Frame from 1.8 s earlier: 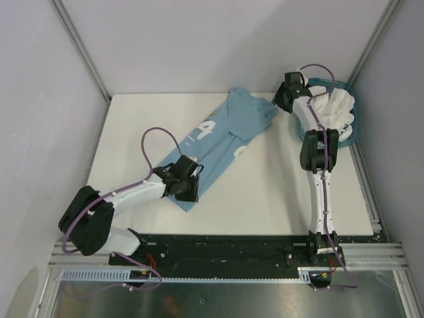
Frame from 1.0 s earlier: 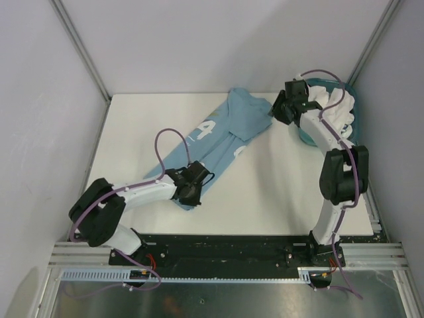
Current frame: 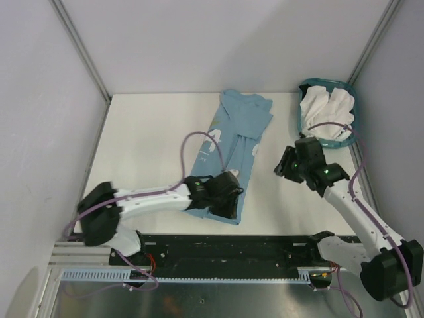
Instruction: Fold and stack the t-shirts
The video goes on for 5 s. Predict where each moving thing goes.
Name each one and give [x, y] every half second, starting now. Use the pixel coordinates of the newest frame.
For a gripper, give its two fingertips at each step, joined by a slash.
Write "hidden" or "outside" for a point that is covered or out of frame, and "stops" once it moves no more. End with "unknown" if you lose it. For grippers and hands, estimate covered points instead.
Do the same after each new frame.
robot's left gripper: [227, 214]/[236, 216] [209, 205]/[217, 206] [212, 209]/[218, 210] [211, 213]/[211, 213] [206, 214]/[206, 214] [203, 214]/[206, 214] [194, 201]/[198, 201] [177, 207]/[184, 205] [172, 206]/[179, 203] [179, 210]/[185, 208] [181, 216]/[186, 215]
robot's right gripper: [275, 171]/[284, 174] [250, 201]/[259, 203] [250, 205]/[259, 207] [255, 205]/[264, 208] [251, 214]/[260, 216] [236, 221]/[245, 223] [231, 226]/[236, 228] [230, 226]/[235, 227] [233, 226]/[233, 226] [241, 229]/[241, 229] [244, 231]/[244, 231]

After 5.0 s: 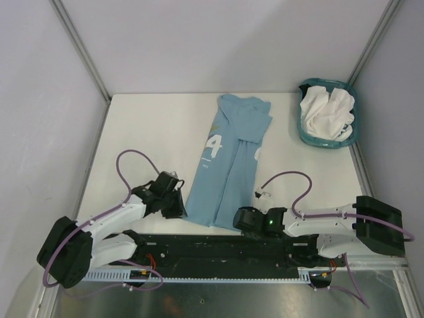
blue printed t-shirt: [231, 163] [231, 163] [233, 160] [235, 147] [235, 142] stops
robot's left gripper: [182, 216]/[186, 215] [187, 218]/[187, 218] [196, 207]/[196, 207] [207, 169]/[207, 169] [212, 148]/[212, 148] [213, 140]/[213, 140] [213, 138]/[213, 138] [208, 139]/[216, 136] [209, 133]/[211, 132] [216, 139]/[216, 139] [216, 136]/[216, 136]
robot's right gripper: [244, 231]/[244, 231] [246, 232]/[246, 232] [245, 224]/[245, 224] [249, 176]/[249, 176] [250, 152]/[250, 152] [256, 146]/[256, 146] [258, 147]/[258, 147] [258, 142]/[265, 146] [252, 144]/[254, 145] [250, 147]/[251, 147] [250, 138]/[253, 139]

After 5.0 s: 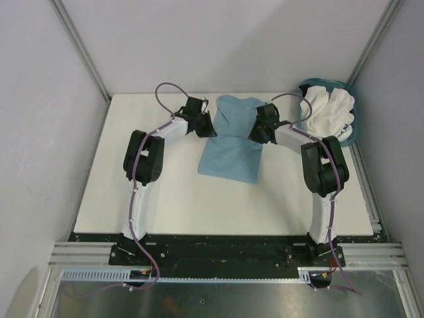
robot's left gripper: [216, 135]/[216, 135] [212, 134]/[212, 134] [212, 133]/[212, 133] [212, 133]/[212, 133] [209, 133]/[219, 130] [201, 136]/[212, 132] [191, 149]/[202, 145] [197, 163]/[207, 160] [196, 167]/[206, 164] [196, 170]/[205, 167] [198, 172]/[204, 170]
robot's right gripper: [250, 138]/[253, 139] [253, 141]/[256, 142] [257, 138]/[260, 139] [259, 144]/[262, 146] [260, 141]/[263, 143] [264, 141]/[268, 142] [249, 167]/[252, 168] [253, 175]/[256, 176] [254, 181]/[258, 182] [254, 181]/[254, 181] [258, 181]/[258, 181]

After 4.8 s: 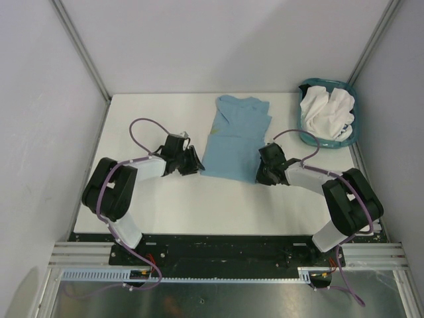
blue printed t-shirt: [236, 139] [237, 140] [238, 141] [238, 142] [236, 147] [234, 151] [235, 146] [236, 137] [231, 130] [226, 129] [228, 151]
robot's left gripper: [198, 171]/[204, 169] [200, 174]/[205, 172] [204, 175]/[208, 173] [206, 179]/[206, 179] [199, 203]/[199, 203] [200, 183]/[200, 183] [206, 133]/[206, 133] [207, 118]/[207, 118] [202, 112]/[202, 112] [196, 119]/[196, 119] [198, 137]/[198, 137]
robot's right gripper: [257, 181]/[257, 181] [259, 181]/[259, 181] [261, 181]/[261, 181] [262, 183]/[262, 183] [262, 201]/[262, 201] [264, 184]/[264, 184] [268, 141]/[268, 141] [265, 118]/[265, 118] [257, 110]/[257, 110] [246, 117]/[246, 117] [252, 138]/[252, 138]

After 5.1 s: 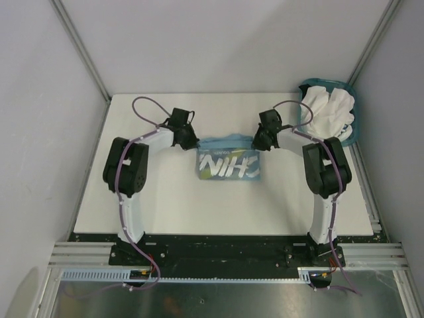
blue printed t-shirt: [229, 158] [224, 151] [218, 146] [217, 145] [216, 145] [216, 146] [216, 146] [216, 146] [216, 146] [209, 148] [186, 160]
robot's left gripper: [198, 145]/[198, 145] [191, 130]/[191, 130] [184, 129]/[185, 128] [183, 127]/[186, 126] [193, 144]/[193, 144] [188, 147]/[188, 147] [188, 147]/[189, 146] [186, 151]/[191, 148] [188, 151]/[194, 147] [190, 149]/[190, 149] [157, 172]/[157, 172]
robot's right gripper: [254, 147]/[254, 147] [252, 128]/[252, 128] [240, 117]/[247, 120] [244, 124]/[251, 126] [240, 150]/[245, 151] [240, 154]/[245, 155] [241, 149]/[248, 150] [239, 163]/[245, 164] stops

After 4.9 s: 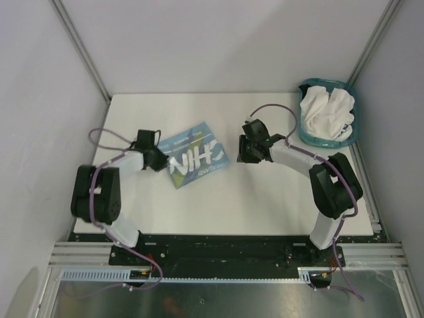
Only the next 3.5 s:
blue printed t-shirt: [194, 155] [162, 174] [139, 187] [139, 187] [138, 187] [134, 187] [130, 188] [127, 188]
robot's left gripper: [168, 164]/[168, 164] [130, 193]/[130, 193] [122, 214]/[122, 210] [106, 186]/[114, 166] [167, 176]/[185, 173] [171, 181]/[187, 180] [156, 179]/[172, 175] [154, 173]/[169, 170]
robot's right gripper: [238, 161]/[244, 161] [236, 175]/[243, 175] [234, 188]/[241, 188] [233, 188]/[240, 187] [239, 180]/[247, 180] [243, 177]/[250, 178] [245, 177]/[252, 177] [247, 175]/[255, 176]

